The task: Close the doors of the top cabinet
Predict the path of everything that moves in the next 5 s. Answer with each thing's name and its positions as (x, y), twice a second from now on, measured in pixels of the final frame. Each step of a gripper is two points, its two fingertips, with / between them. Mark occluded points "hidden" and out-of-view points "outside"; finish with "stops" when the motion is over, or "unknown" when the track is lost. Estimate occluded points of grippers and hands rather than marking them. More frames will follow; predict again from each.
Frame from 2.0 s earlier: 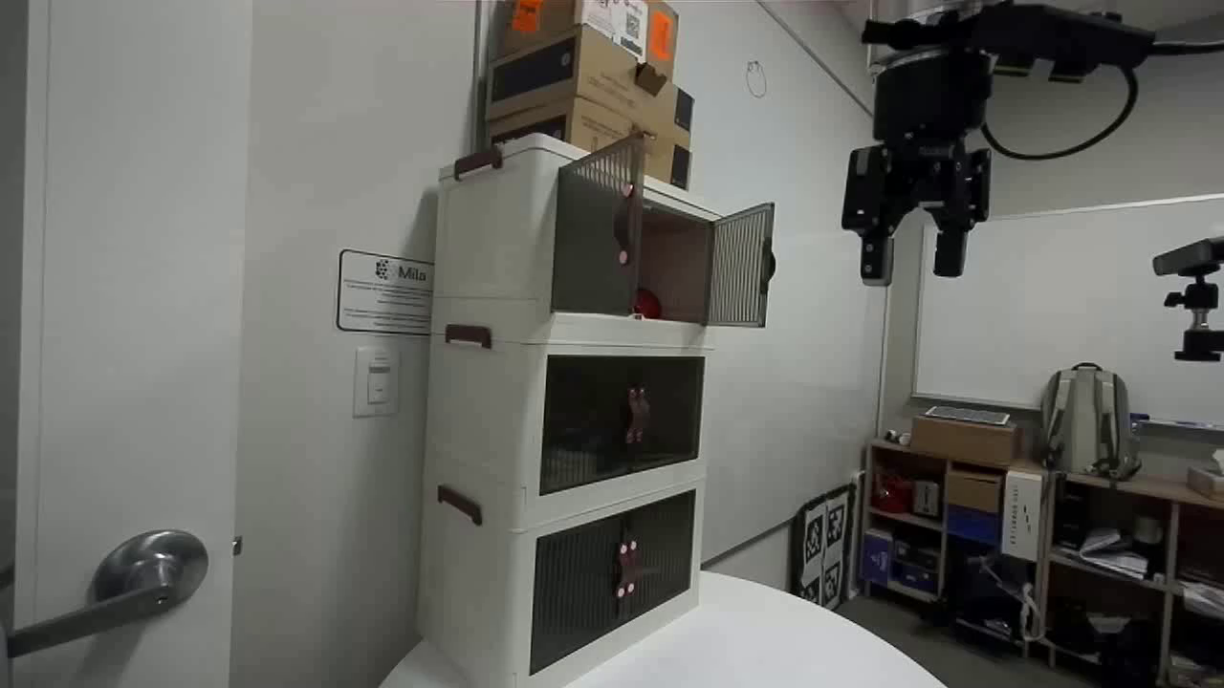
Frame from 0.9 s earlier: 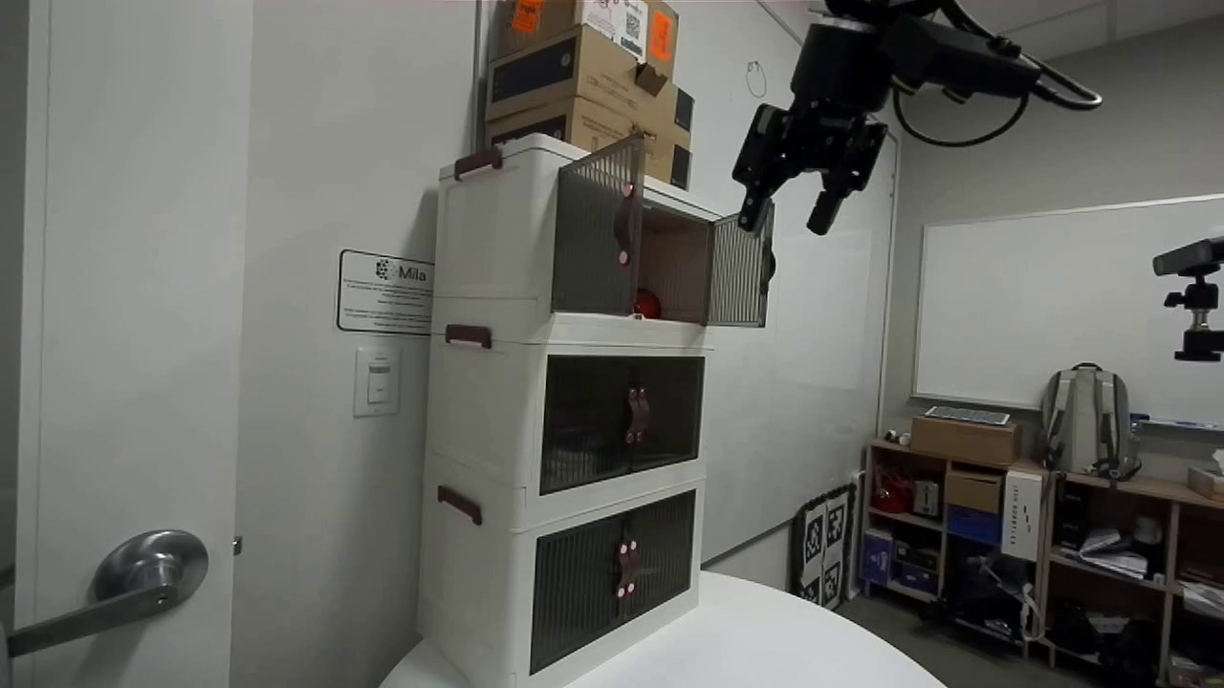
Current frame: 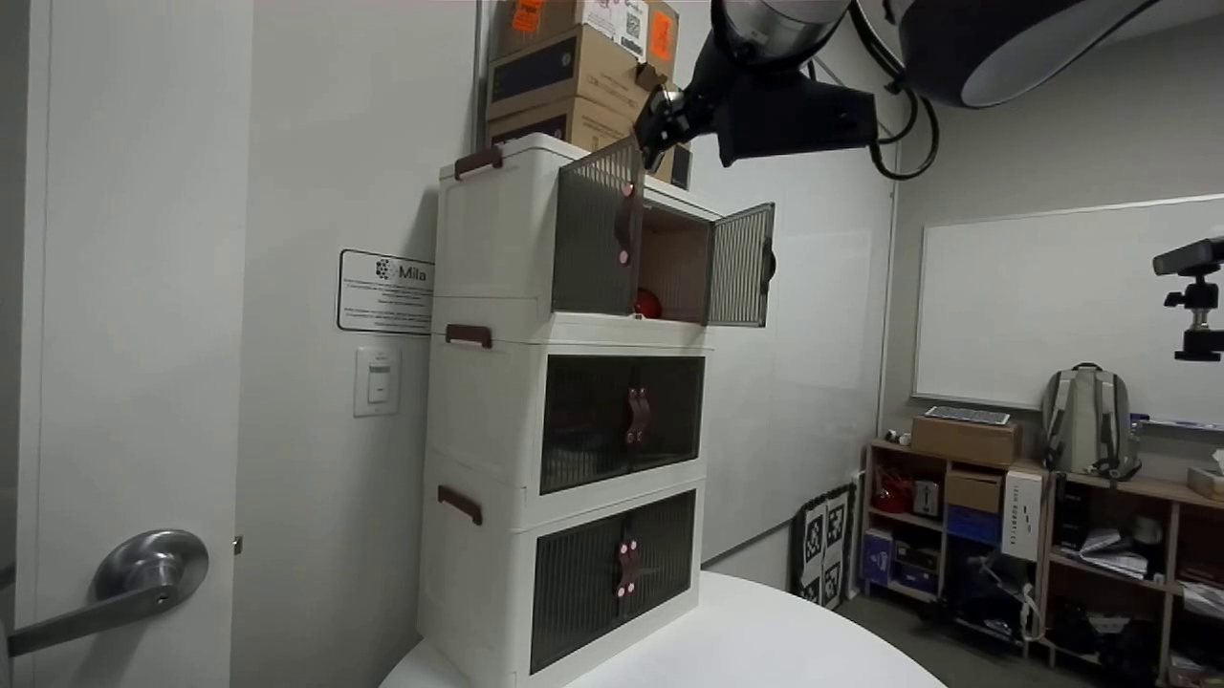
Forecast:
dark ribbed translucent cabinet door: (595, 233) (595, 233) (602, 235) (620, 241) (611, 245) (596, 248) stops
gripper: (718, 160)/(649, 166) (699, 142)/(629, 148) (691, 173)/(624, 181) (717, 197)/(656, 206) (704, 206)/(649, 210) (667, 232)/(619, 233) (655, 240)/(611, 239) (653, 275)/(608, 267) (693, 295)/(645, 284) (786, 252)/(747, 236) (869, 173)/(840, 167)

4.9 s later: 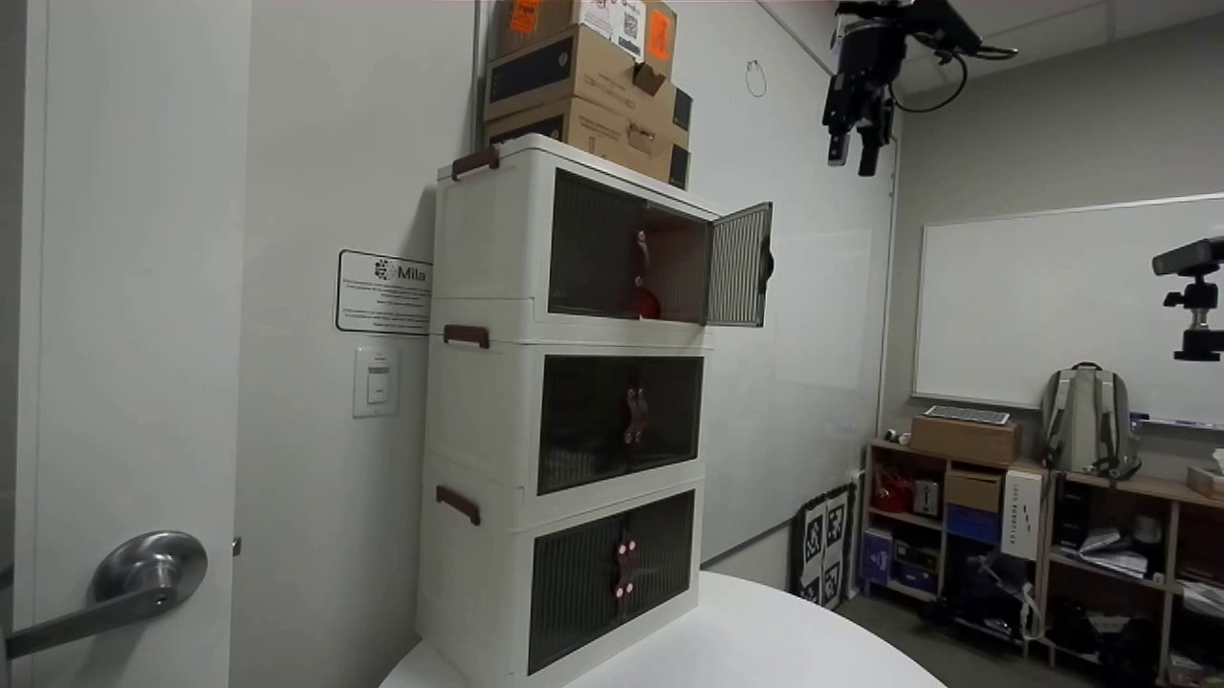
dark ribbed translucent cabinet door: (738, 268) (738, 268) (738, 268) (738, 268) (720, 267) (698, 266) (687, 266) stops
gripper: (867, 177)/(838, 169) (842, 184)/(817, 184) (806, 219)/(790, 215) (770, 234)/(756, 232) (721, 225)/(709, 224) (694, 208)/(678, 212) (685, 216)/(663, 221) (675, 224)/(649, 228) (674, 219)/(646, 222) (671, 226)/(642, 229) (666, 247)/(635, 249)

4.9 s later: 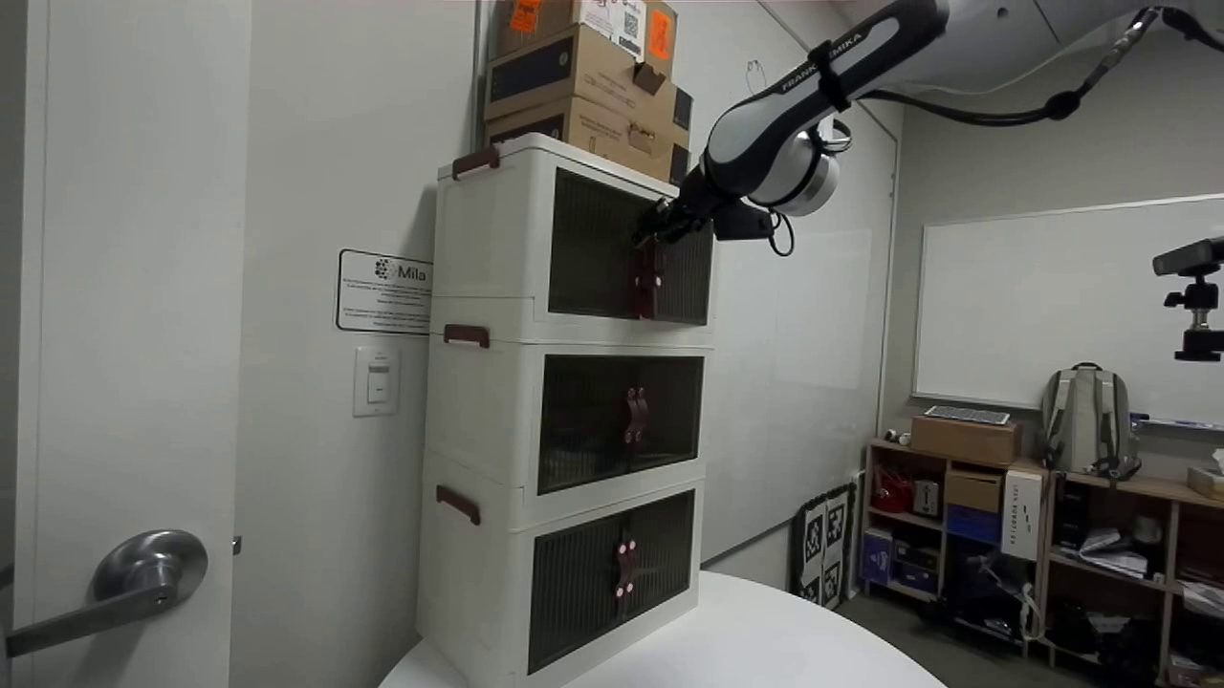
gripper: (666, 242)/(635, 244) (666, 291)/(634, 292) (656, 298)/(624, 299) (653, 284)/(619, 285) (645, 285)/(611, 286) (644, 287)/(609, 286) (646, 255)/(612, 249) (646, 251)/(612, 245) (641, 253)/(605, 247) (640, 255)/(603, 250) (658, 246)/(623, 238)

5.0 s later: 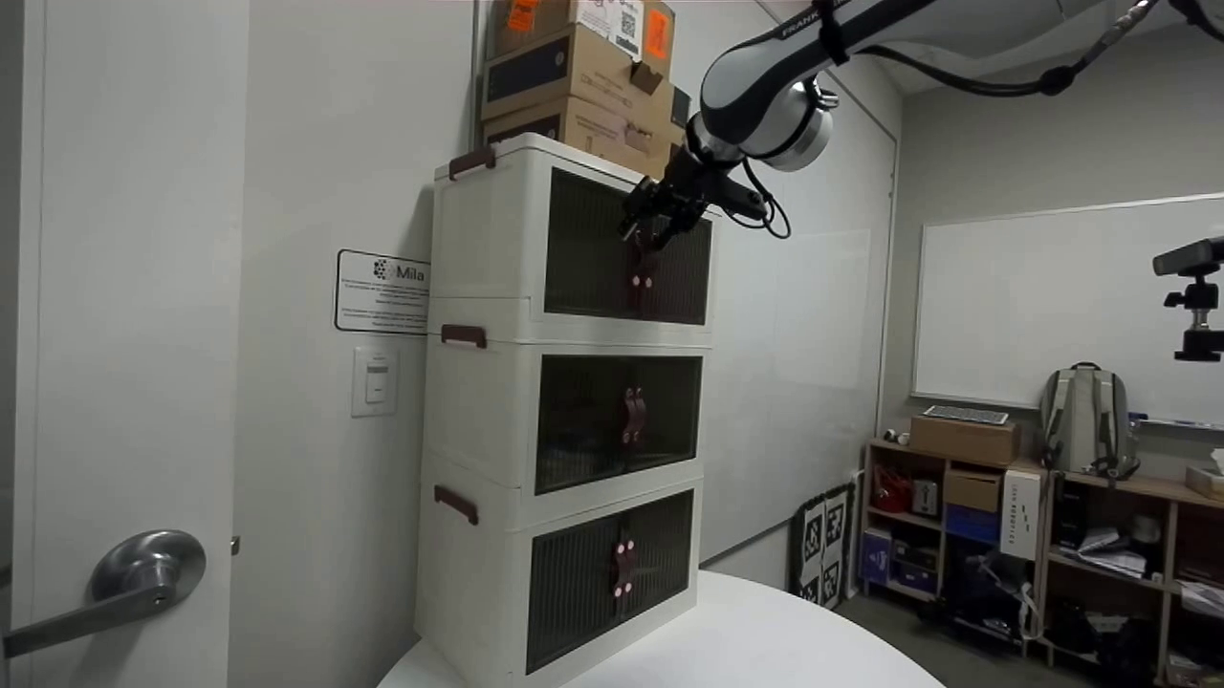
dark ribbed translucent cabinet door: (675, 264) (700, 264) (706, 264) (706, 264) (706, 264) (690, 264) (681, 264) stops
gripper: (658, 246)/(623, 238) (707, 244)/(674, 240) (709, 219)/(674, 211) (736, 225)/(699, 225) (747, 212)/(710, 216) (677, 227)/(641, 227) (652, 222)/(616, 217) (655, 234)/(620, 230) (661, 271)/(627, 270) (653, 284)/(619, 285) (650, 284)/(615, 286)

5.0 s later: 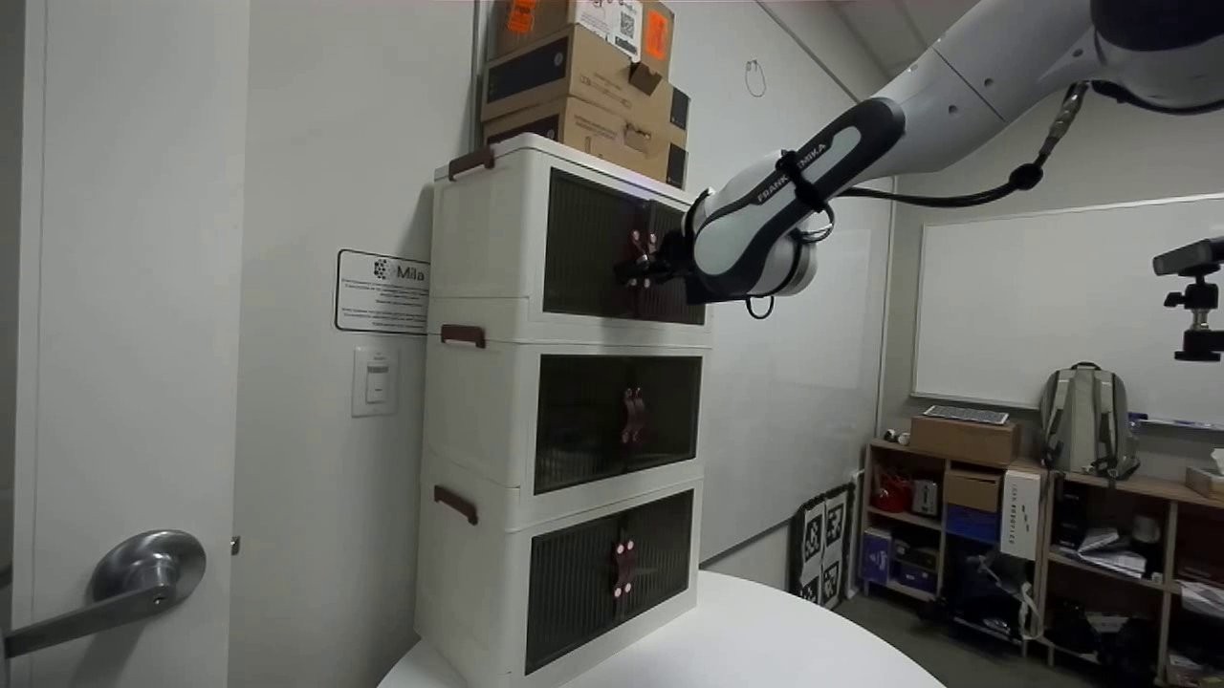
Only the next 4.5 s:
gripper: (650, 284)/(615, 286) (652, 291)/(617, 293) (655, 289)/(620, 290) (657, 270)/(622, 266) (650, 229)/(617, 221) (647, 223)/(614, 214) (651, 217)/(617, 204) (701, 226)/(664, 213) (780, 258)/(740, 249) (831, 256)/(804, 243)

